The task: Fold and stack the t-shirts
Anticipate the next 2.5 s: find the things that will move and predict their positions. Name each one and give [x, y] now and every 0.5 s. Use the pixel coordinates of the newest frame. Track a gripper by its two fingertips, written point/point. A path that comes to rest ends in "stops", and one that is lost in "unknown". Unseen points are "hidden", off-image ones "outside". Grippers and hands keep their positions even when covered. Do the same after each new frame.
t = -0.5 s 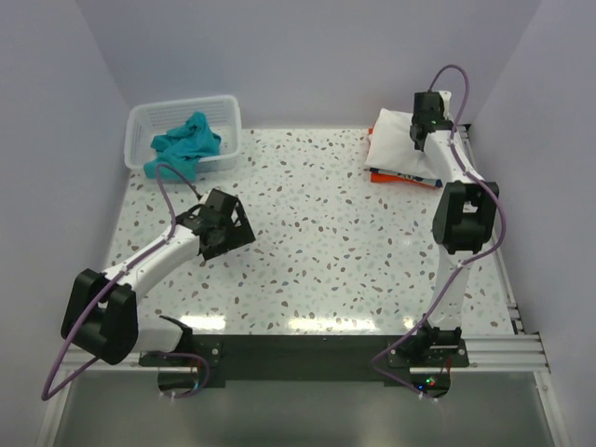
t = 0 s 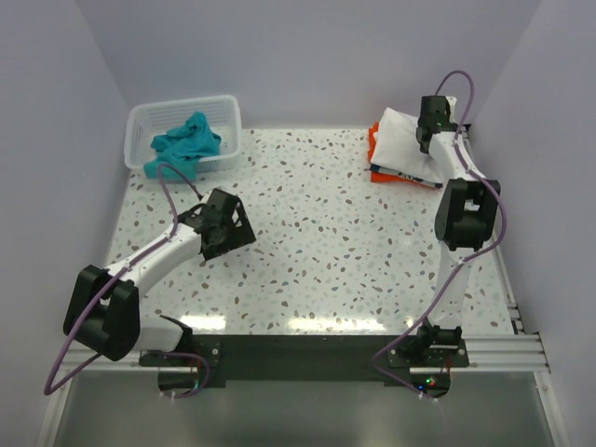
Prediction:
robot's left gripper: [222, 253]/[251, 241] [222, 253]/[251, 241] [222, 253]/[251, 241] [215, 242]/[244, 228] [195, 248]/[223, 229] [190, 258]/[217, 238]
robot's right gripper: [440, 149]/[441, 149] [436, 143]/[456, 146] [432, 136]/[463, 142] [426, 137]/[460, 146] [400, 221]/[432, 231] [397, 232]/[428, 241]

